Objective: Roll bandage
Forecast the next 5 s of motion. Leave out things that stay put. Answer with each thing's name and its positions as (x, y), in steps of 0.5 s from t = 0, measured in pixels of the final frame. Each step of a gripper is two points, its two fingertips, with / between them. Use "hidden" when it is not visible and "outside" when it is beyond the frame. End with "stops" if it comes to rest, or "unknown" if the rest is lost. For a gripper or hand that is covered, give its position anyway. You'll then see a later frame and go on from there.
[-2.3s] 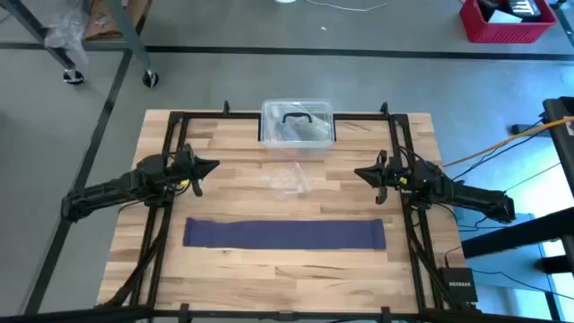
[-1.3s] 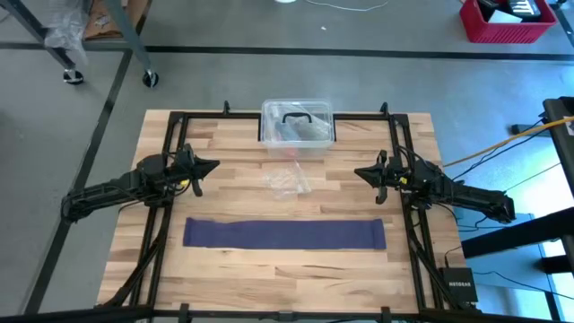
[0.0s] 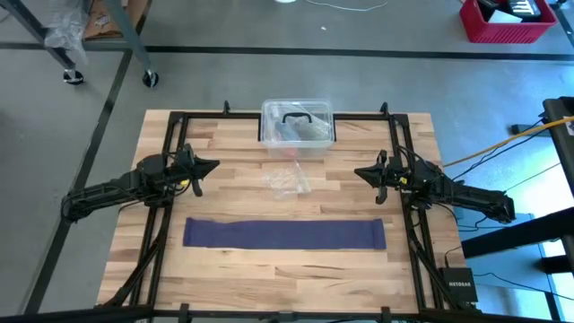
robot's left gripper: (220, 164)/(220, 164) (212, 153)/(212, 153) (224, 153)/(224, 153) (243, 156)/(243, 156) (277, 188)/(277, 188) (311, 226)/(311, 226) (308, 231)/(308, 231) (287, 236)/(287, 236) (312, 231)/(312, 231) (323, 229)/(323, 229) (325, 223)/(325, 223)
robot's right gripper: (354, 171)/(354, 171) (354, 171)/(354, 171) (354, 171)/(354, 171) (354, 171)/(354, 171) (354, 171)/(354, 171) (354, 171)/(354, 171) (354, 171)/(354, 171) (354, 171)/(354, 171) (355, 176)/(355, 176) (363, 208)/(363, 208) (370, 239)/(370, 238)

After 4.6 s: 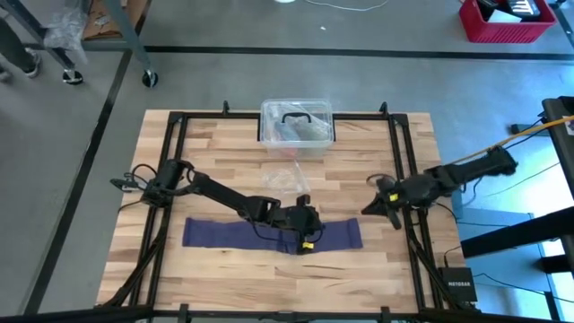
robot's left gripper: (324, 227)/(324, 227) (325, 223)/(325, 223) (325, 222)/(325, 222) (328, 220)/(328, 226) (327, 222)/(327, 229) (328, 222)/(328, 229) (327, 224)/(327, 230) (328, 211)/(328, 218) (324, 219)/(324, 226) (321, 221)/(320, 228) (320, 223)/(319, 230)
robot's right gripper: (362, 215)/(362, 215) (370, 240)/(370, 239) (369, 247)/(372, 238) (359, 240)/(364, 233) (351, 239)/(357, 232) (348, 233)/(352, 226) (349, 232)/(351, 226) (345, 225)/(345, 222) (339, 228)/(338, 225) (336, 236)/(335, 233) (335, 236)/(334, 233)

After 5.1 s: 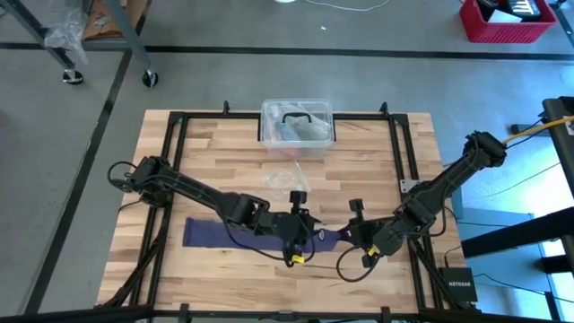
purple bandage: (265, 236) (264, 236) (263, 237) (264, 237) (278, 232) (305, 223) (317, 215) stops
robot's left gripper: (320, 223)/(319, 231) (321, 222)/(320, 230) (322, 228)/(320, 236) (323, 229)/(323, 231) (331, 227)/(331, 228) (339, 197)/(339, 197) (337, 175)/(337, 175) (337, 175)/(337, 175) (337, 176)/(337, 176) (336, 183)/(336, 184) (336, 184)/(336, 185)
robot's right gripper: (335, 236)/(335, 232) (334, 237)/(334, 233) (332, 241)/(331, 238) (333, 244)/(332, 239) (361, 242)/(358, 229) (373, 216)/(374, 202) (363, 220)/(365, 201) (351, 213)/(357, 198) (349, 226)/(352, 211) (343, 224)/(346, 209) (344, 228)/(346, 214)

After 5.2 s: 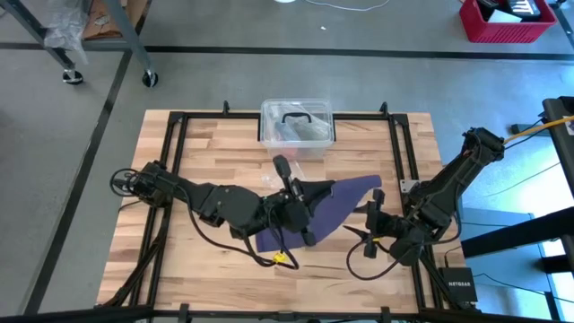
purple bandage: (317, 214) (315, 213) (316, 211) (320, 215) (335, 219) (347, 224) (356, 243) (359, 244) (353, 218) (346, 194) (336, 202)
robot's left gripper: (333, 180)/(333, 181) (330, 181)/(330, 181) (331, 178)/(331, 179) (334, 191)/(334, 191) (331, 179)/(331, 179) (334, 170)/(334, 170) (331, 198)/(331, 198) (324, 218)/(324, 218) (324, 229)/(324, 229) (327, 221)/(327, 221) (326, 218)/(326, 218)
robot's right gripper: (344, 225)/(347, 210) (338, 227)/(342, 213) (335, 227)/(338, 213) (326, 214)/(326, 213) (334, 244)/(334, 244) (354, 270)/(354, 269) (359, 285)/(359, 284) (373, 253)/(373, 253) (360, 174)/(360, 173) (340, 144)/(341, 143) (321, 174)/(328, 160)

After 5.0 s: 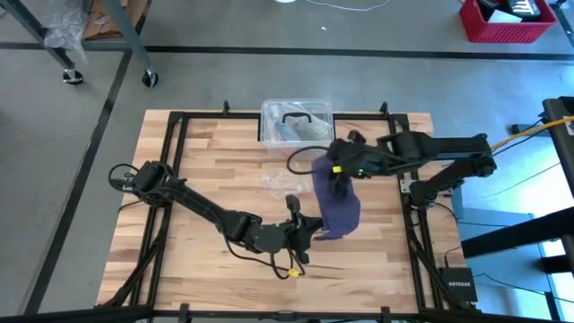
purple bandage: (336, 202) (334, 216) (337, 225) (339, 230) (340, 234) (344, 231) (350, 226) (342, 222) (333, 218) (330, 218) (329, 221)
robot's left gripper: (326, 218)/(326, 218) (325, 217)/(325, 217) (327, 223)/(327, 223) (328, 224)/(328, 224) (328, 223)/(328, 224) (329, 253)/(329, 253) (325, 258)/(325, 258) (326, 235)/(326, 236) (317, 219)/(317, 219) (310, 216)/(310, 217) (317, 215)/(317, 216)
robot's right gripper: (321, 174)/(328, 160) (337, 187)/(342, 173) (365, 225)/(366, 208) (355, 249)/(353, 231) (351, 245)/(351, 244) (372, 169)/(373, 169) (360, 186)/(364, 174) (362, 205)/(364, 190) (359, 214)/(362, 200) (352, 233)/(352, 215) (334, 237)/(337, 220)

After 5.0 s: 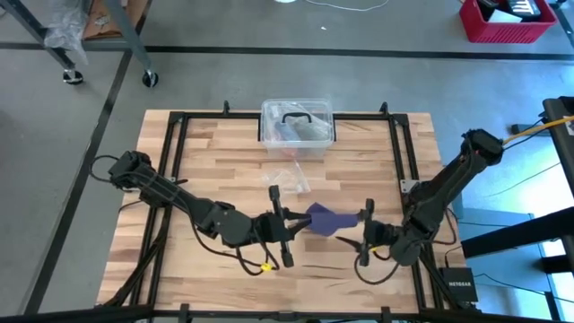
purple bandage: (329, 221) (328, 230) (328, 235) (327, 240) (318, 229) (315, 247) (312, 249) (309, 243) (313, 233) (319, 235) (317, 236)
robot's left gripper: (317, 215)/(317, 216) (317, 230)/(317, 231) (315, 231)/(315, 232) (310, 241)/(310, 242) (294, 209)/(294, 210) (299, 241)/(299, 242) (293, 243)/(293, 244) (284, 224)/(284, 225) (294, 212)/(295, 212) (306, 210)/(307, 210) (306, 216)/(306, 216)
robot's right gripper: (334, 237)/(337, 220) (320, 234)/(323, 218) (320, 233)/(320, 233) (326, 222)/(327, 217) (345, 227)/(345, 211) (332, 229)/(334, 215) (319, 244)/(318, 232) (335, 226)/(335, 213) (353, 232)/(352, 217) (340, 240)/(338, 224) (328, 231)/(328, 216)

